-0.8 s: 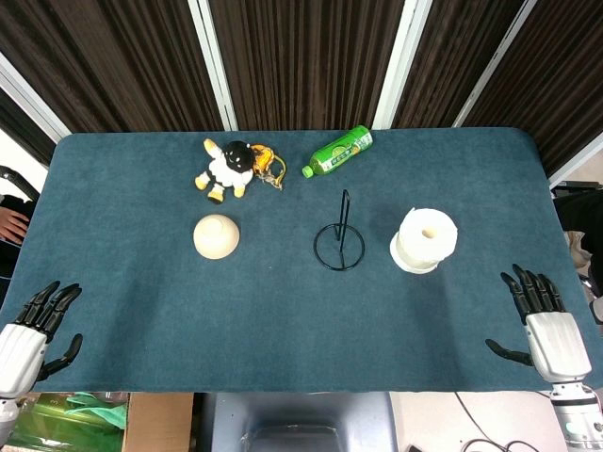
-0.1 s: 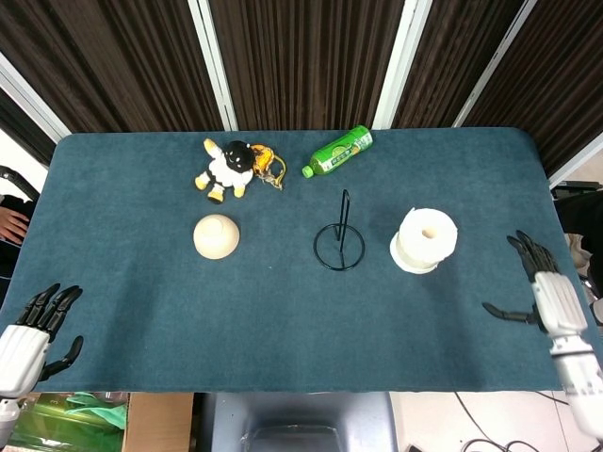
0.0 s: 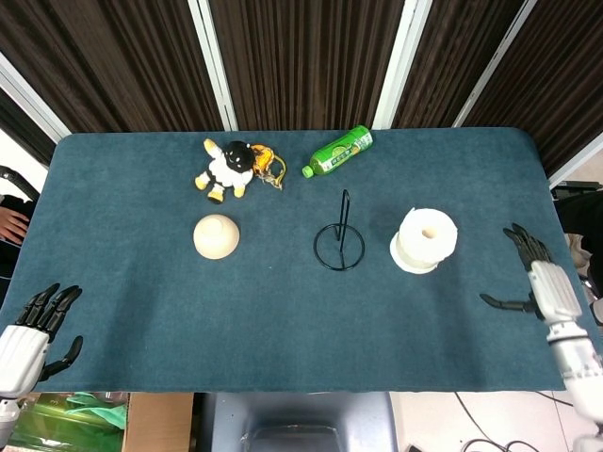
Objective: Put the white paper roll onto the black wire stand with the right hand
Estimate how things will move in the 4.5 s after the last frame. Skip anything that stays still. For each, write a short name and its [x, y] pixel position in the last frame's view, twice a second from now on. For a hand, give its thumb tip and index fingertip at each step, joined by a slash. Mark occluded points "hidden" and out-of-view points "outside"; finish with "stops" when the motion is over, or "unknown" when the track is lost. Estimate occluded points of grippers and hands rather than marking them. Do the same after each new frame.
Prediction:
white paper roll: [424, 241] [424, 241] [424, 241] [425, 240] [428, 216] [408, 180] [373, 180] [357, 195] [346, 217] [334, 242]
left robot hand: [80, 337]/[81, 290] [77, 334]/[77, 287] [77, 333]/[77, 285] [77, 332]/[76, 284] [79, 334]/[79, 286] [77, 334]/[77, 286] [73, 333]/[70, 285] [71, 333]/[69, 284] stops
right robot hand: [481, 296]/[504, 230] [452, 264]/[465, 204] [433, 262]/[442, 206] [425, 258]/[432, 209] [431, 240]/[439, 184] [412, 209]/[423, 141] [375, 207]/[383, 140] [357, 218]/[367, 157] [375, 235]/[385, 167] [402, 253]/[408, 176]

